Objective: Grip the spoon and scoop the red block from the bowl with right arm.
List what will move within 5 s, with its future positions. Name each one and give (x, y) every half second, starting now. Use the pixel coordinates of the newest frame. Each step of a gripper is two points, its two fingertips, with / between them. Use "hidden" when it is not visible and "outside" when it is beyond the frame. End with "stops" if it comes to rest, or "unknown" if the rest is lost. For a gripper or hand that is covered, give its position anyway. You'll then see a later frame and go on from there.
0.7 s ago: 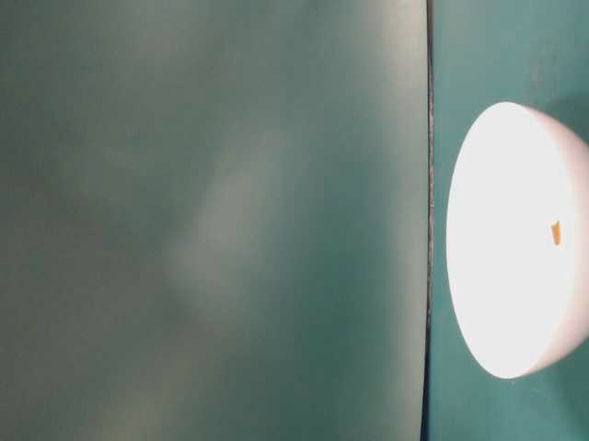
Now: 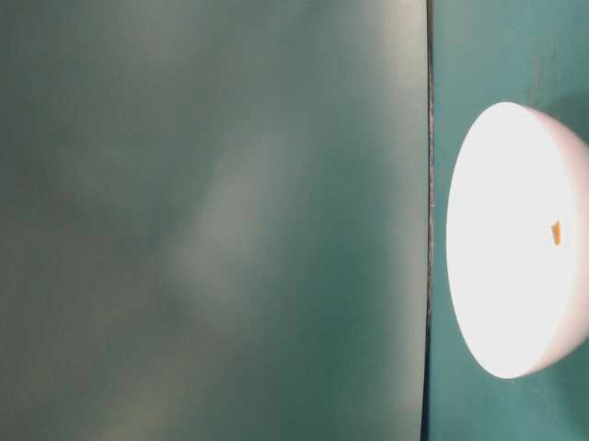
pink plastic spoon: hidden hidden hidden hidden hidden hidden (523, 23) (361, 80) (388, 125) (476, 129) (499, 162)
small red block: (565, 233) (565, 233) (565, 233) (565, 233) (565, 233) (565, 233) (565, 233) (565, 233) (565, 233) (565, 233) (563, 264)
black robot gripper: outside outside outside outside outside outside outside (273, 22)/(270, 17) (335, 69)/(331, 64) (418, 90)/(413, 85) (444, 125)/(440, 120)

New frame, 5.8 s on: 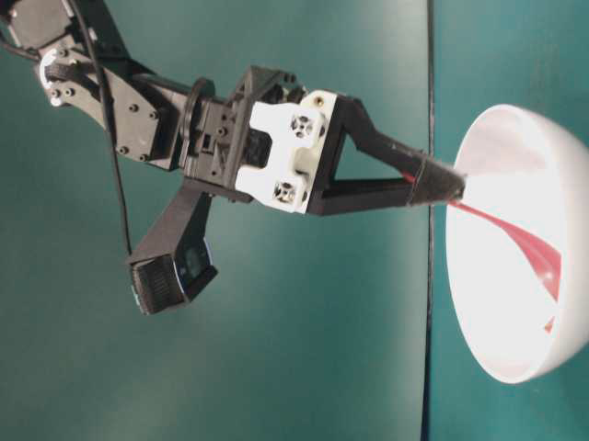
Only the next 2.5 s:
pink plastic spoon: (511, 232) (502, 246) (489, 235) (398, 185) (281, 180) (227, 191)
small red block: (560, 326) (542, 334) (518, 317) (404, 255) (284, 242) (230, 251)
black robot gripper: (463, 190)/(459, 185) (461, 201)/(459, 194) (458, 184)/(456, 177) (378, 123)/(380, 116) (262, 106)/(269, 100) (208, 113)/(217, 107)

